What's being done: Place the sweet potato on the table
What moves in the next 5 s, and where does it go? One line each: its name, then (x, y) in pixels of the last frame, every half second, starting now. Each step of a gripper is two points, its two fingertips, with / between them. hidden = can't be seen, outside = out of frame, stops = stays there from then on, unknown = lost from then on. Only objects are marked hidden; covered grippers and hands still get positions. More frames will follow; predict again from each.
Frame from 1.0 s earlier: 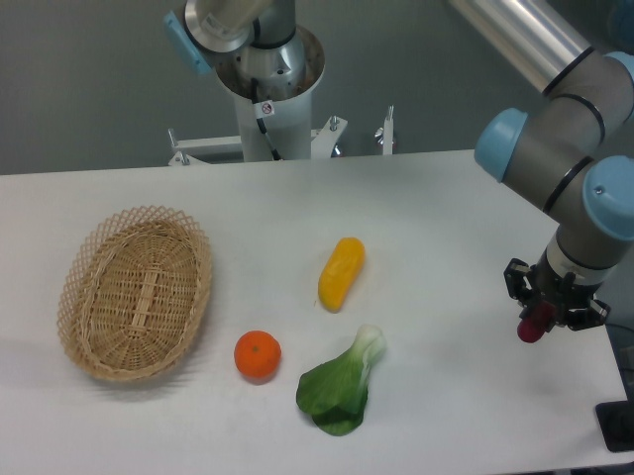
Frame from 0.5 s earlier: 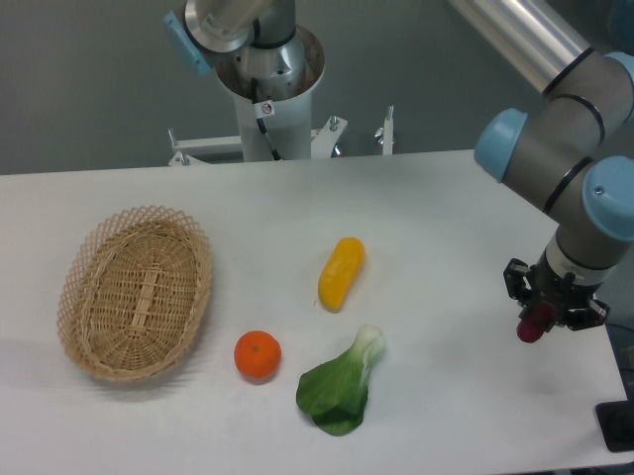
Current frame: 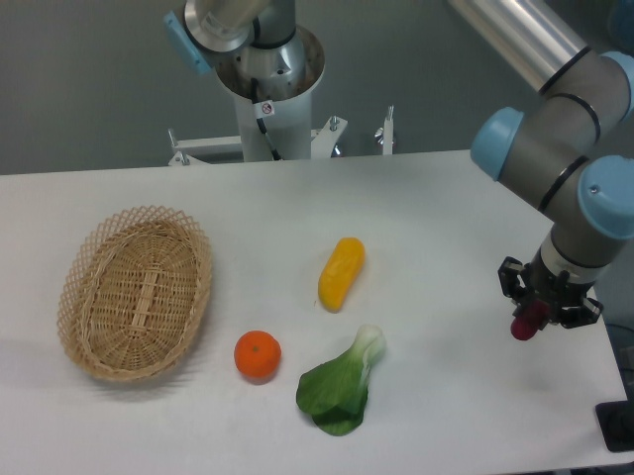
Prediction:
purple sweet potato: (536, 312) (494, 296) (422, 272) (357, 256) (314, 242) (296, 244) (287, 245) stops
gripper: (537, 321)/(528, 316) (498, 301)/(489, 296) (424, 276)/(416, 271) (350, 266)/(343, 260) (308, 249)/(303, 242) (293, 252)/(282, 239) (309, 271)/(277, 232) (350, 289)/(312, 251) (416, 309)/(370, 273) (524, 316)/(469, 284) (568, 321)/(513, 286)

